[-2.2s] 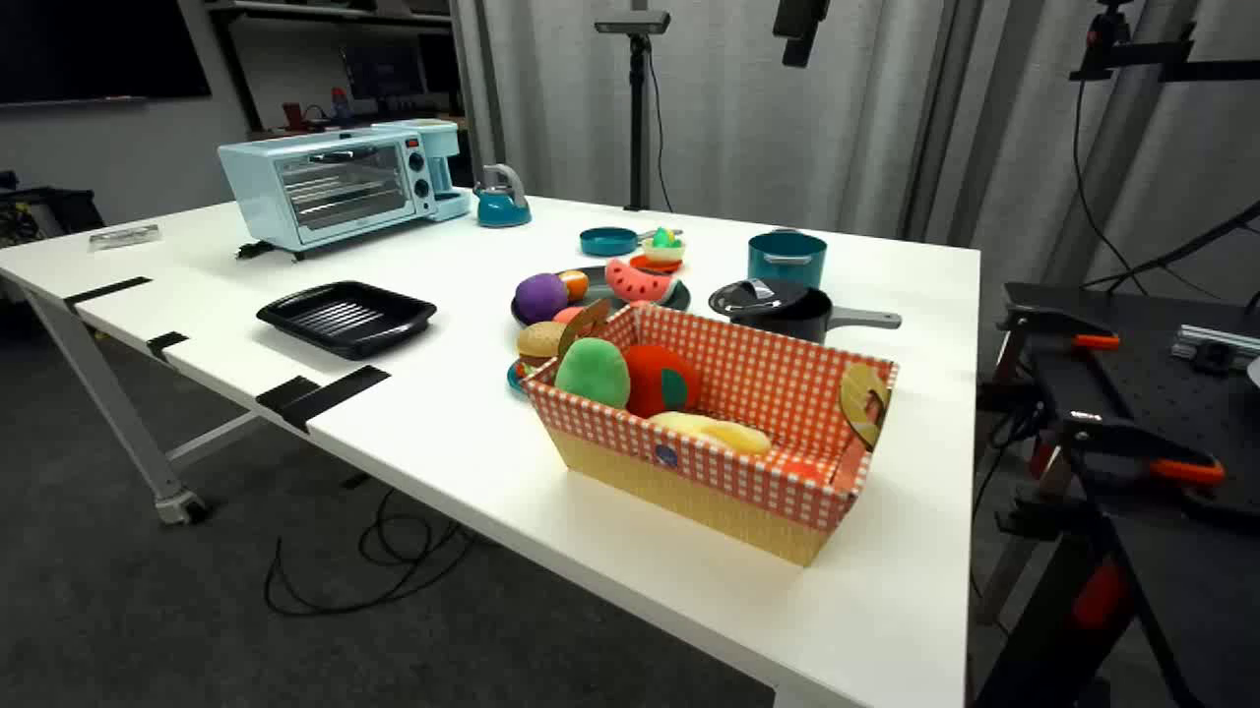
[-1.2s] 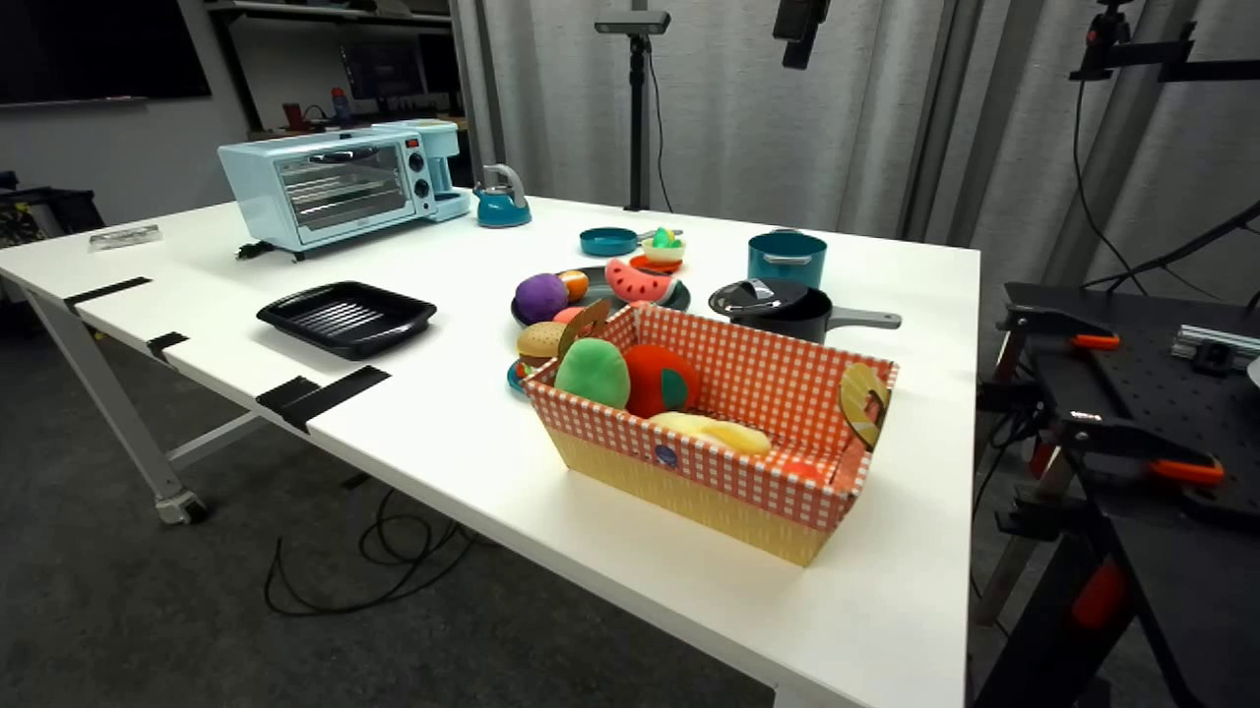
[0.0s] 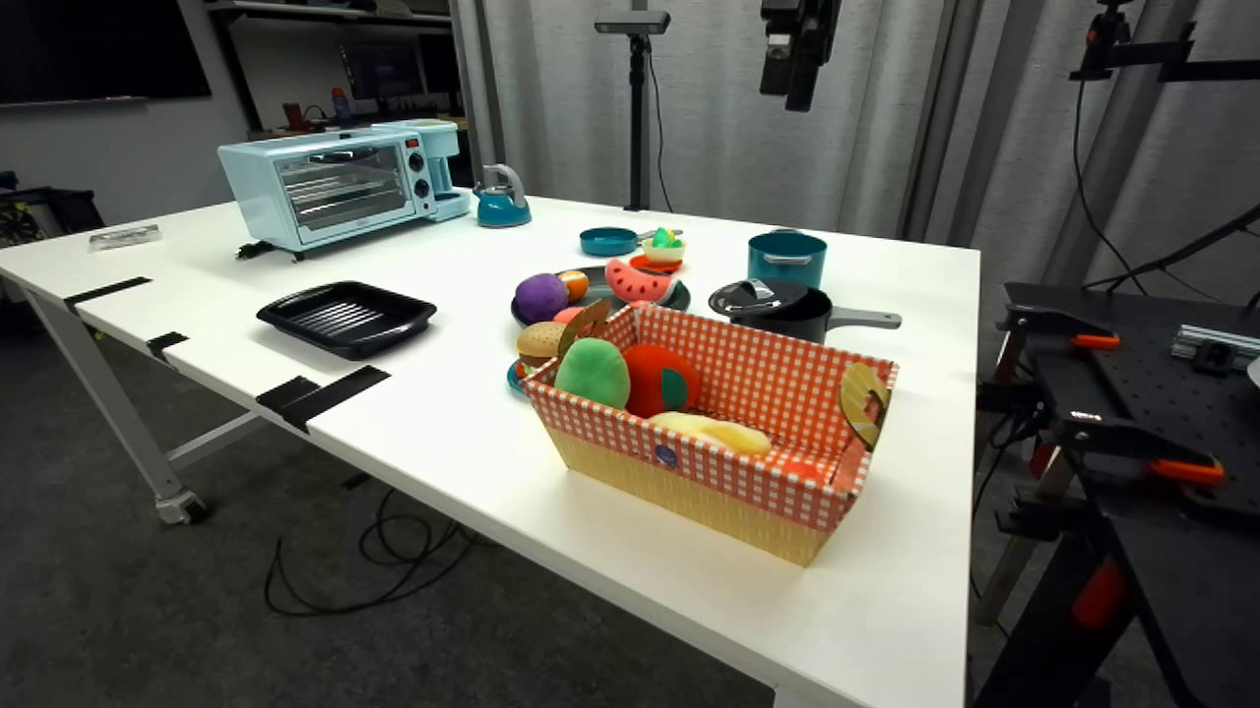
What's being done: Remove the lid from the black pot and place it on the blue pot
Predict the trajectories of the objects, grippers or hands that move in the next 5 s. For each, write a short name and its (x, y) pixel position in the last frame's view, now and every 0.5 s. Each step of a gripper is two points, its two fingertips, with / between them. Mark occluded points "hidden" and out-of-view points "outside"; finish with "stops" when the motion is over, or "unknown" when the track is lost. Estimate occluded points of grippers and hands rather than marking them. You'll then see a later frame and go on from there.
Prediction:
glass pot lid with knob: (758, 297) (758, 297) (758, 297) (758, 297) (758, 297) (758, 297) (758, 297) (755, 297) (748, 295) (753, 277) (768, 237)
gripper: (796, 110)/(776, 96) (784, 167)/(735, 173) (777, 182)/(709, 197) (787, 203)/(712, 219) (802, 229)/(725, 243) (808, 251)/(732, 266) (798, 277)/(726, 294) (765, 287)/(732, 294) (753, 287)/(742, 290) (751, 269)/(739, 272) (753, 207)/(742, 208)

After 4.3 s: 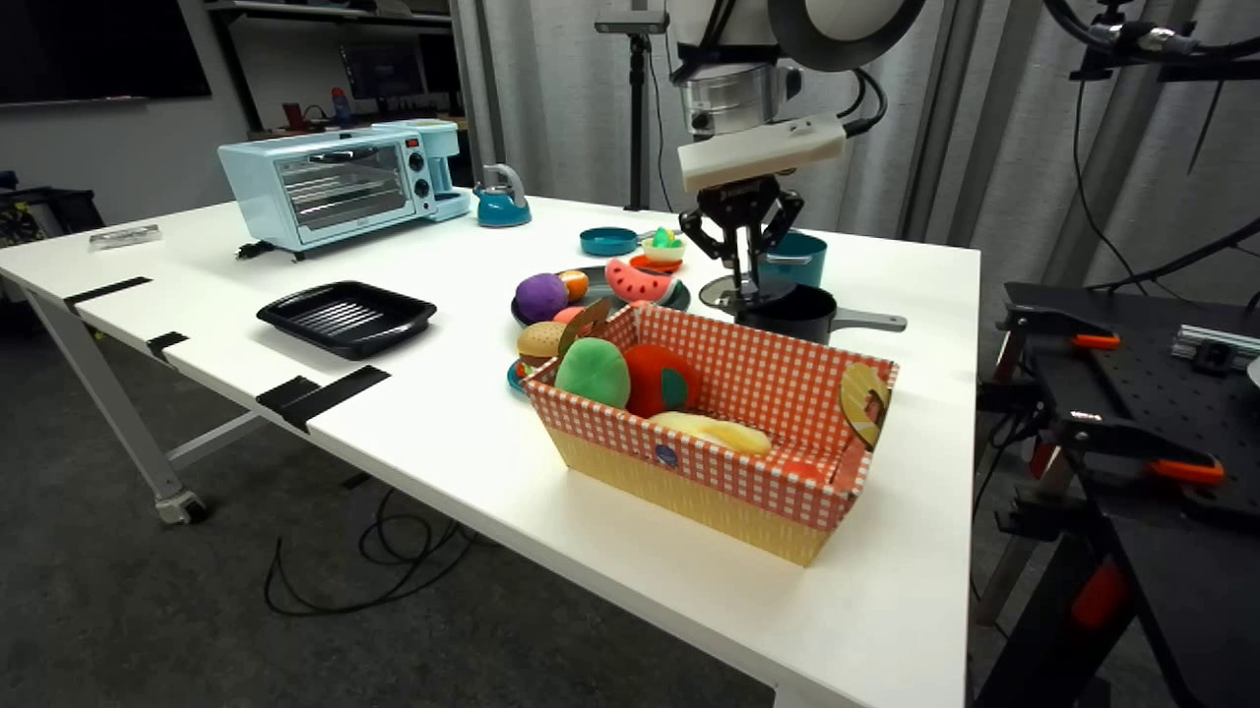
glass pot lid with knob: (748, 291) (763, 250) (778, 210) (792, 179) (805, 195) (807, 212) (801, 222) (791, 231) (780, 237) stops
gripper: (752, 281)/(741, 283) (749, 228)/(738, 230) (770, 179)/(760, 179) (799, 171)/(789, 171) (809, 185)/(798, 186) (816, 203)/(805, 204) (805, 214)/(795, 214) (797, 224)/(788, 225) (785, 231)/(775, 232) (774, 231)/(765, 231) (775, 231)/(765, 231)

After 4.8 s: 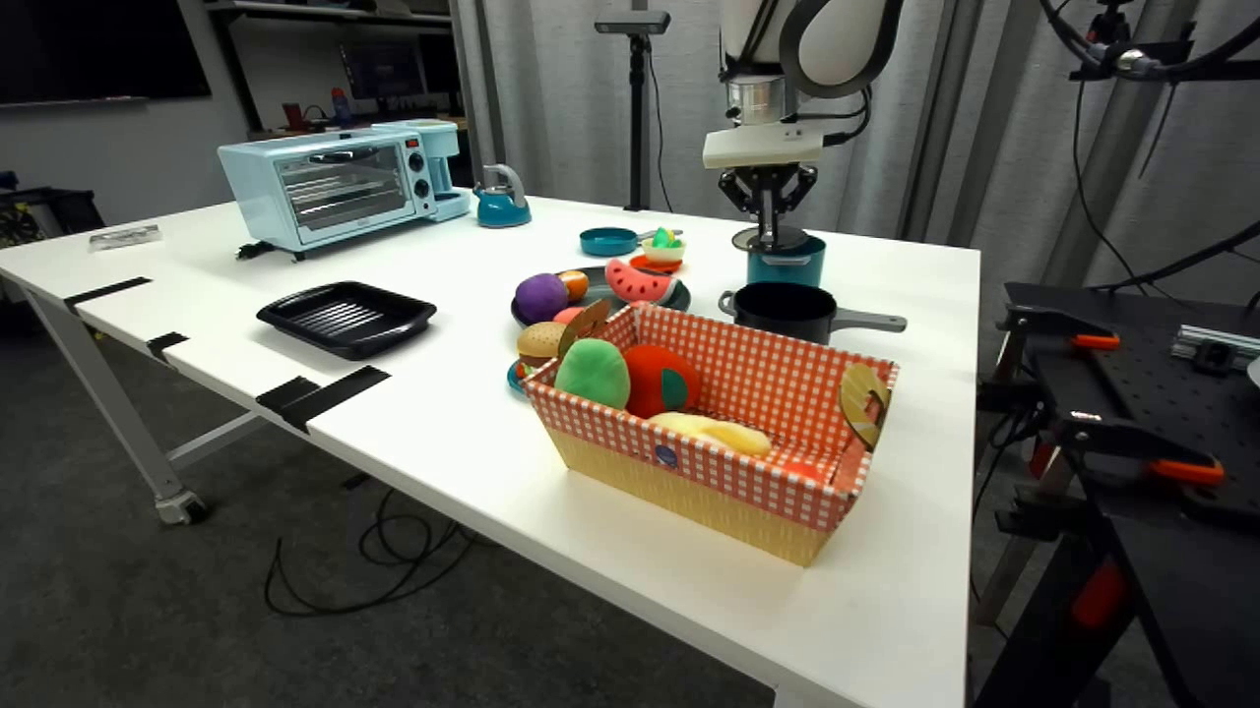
gripper: (774, 231)/(765, 232) (775, 230)/(766, 230) (782, 228)/(773, 228) (790, 231)/(780, 231) (792, 236)/(783, 237) (813, 238)/(773, 239) (823, 231)/(762, 233) (805, 234)/(739, 238) (803, 208)/(732, 225) (825, 169)/(761, 197) (853, 130)/(796, 163)

